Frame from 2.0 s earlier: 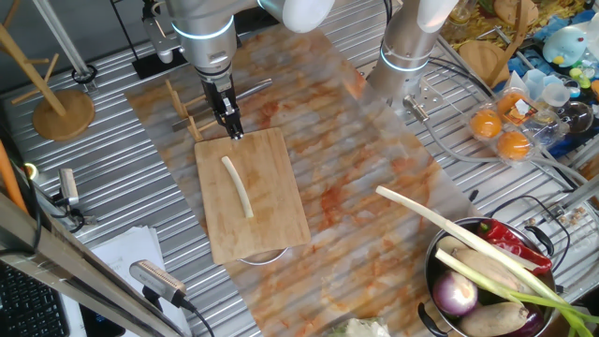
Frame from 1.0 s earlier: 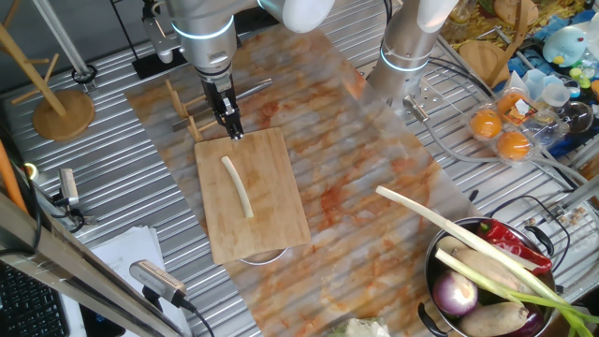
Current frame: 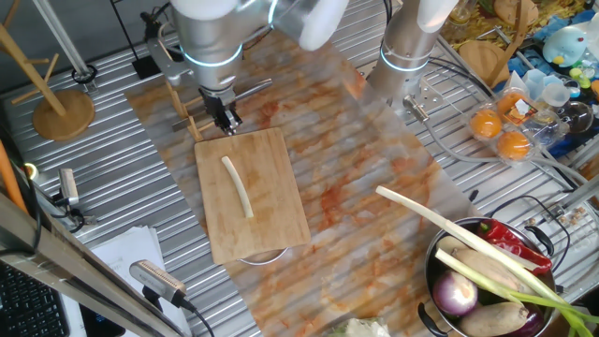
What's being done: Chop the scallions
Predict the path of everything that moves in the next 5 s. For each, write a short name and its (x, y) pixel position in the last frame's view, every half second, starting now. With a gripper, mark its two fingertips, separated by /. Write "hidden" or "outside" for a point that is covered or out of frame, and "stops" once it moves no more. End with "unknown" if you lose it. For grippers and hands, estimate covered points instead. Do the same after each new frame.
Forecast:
gripper: (229, 134)/(220, 120) (214, 121)/(212, 118) (207, 120)/(207, 120) (205, 116)/(205, 116) (203, 116)/(203, 116) (199, 113)/(199, 113) (203, 112)/(201, 110) stops

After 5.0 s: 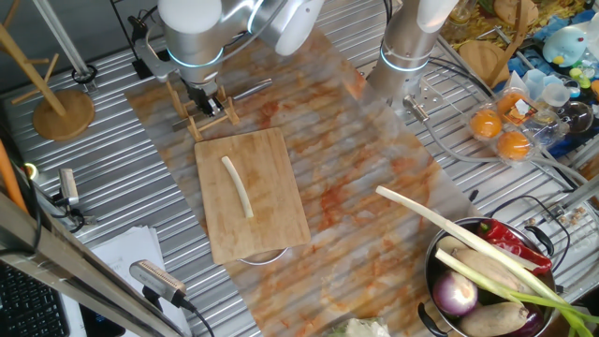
gripper: (205, 110)/(204, 109) (218, 107)/(214, 102) (219, 106)/(214, 101) (221, 107)/(217, 102) (219, 113)/(215, 107) (220, 112)/(217, 106) (219, 108)/(219, 107) (220, 111)/(216, 106) stops

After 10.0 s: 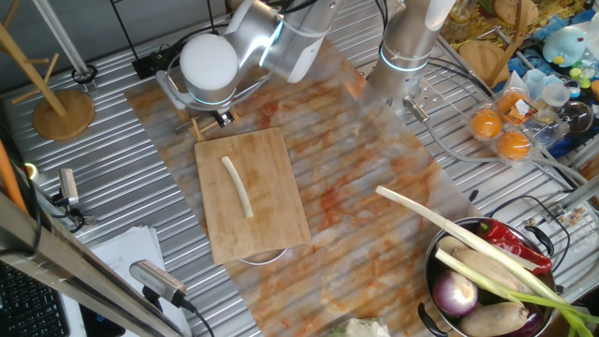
steel cleaver: (217, 107) (217, 107) (216, 107) (215, 100) (214, 93) (212, 82) (208, 82) (206, 91) (206, 112) (209, 124) (212, 134)
gripper: (215, 112)/(215, 112) (216, 115)/(213, 110) (213, 113)/(213, 113) (213, 113)/(213, 113) (216, 96)/(215, 96) (217, 87)/(217, 86) (216, 88)/(216, 87) (212, 98)/(212, 97) (211, 115)/(211, 114) (209, 131)/(209, 130) (212, 136)/(212, 135)

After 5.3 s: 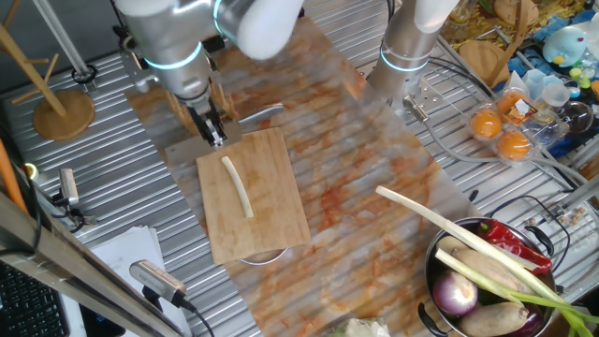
steel cleaver: (214, 139) (215, 145) (215, 150) (217, 154) (220, 158) (221, 158) (221, 158) (221, 158) (223, 157) stops
gripper: (218, 144)/(218, 144) (217, 153)/(217, 152) (220, 156)/(220, 156) (221, 159)/(221, 159) (223, 164)/(223, 163) (224, 164)/(224, 164) (224, 164)/(224, 164) (224, 164)/(224, 163) (224, 163)/(224, 162) (226, 162)/(226, 162) (229, 160)/(229, 160)

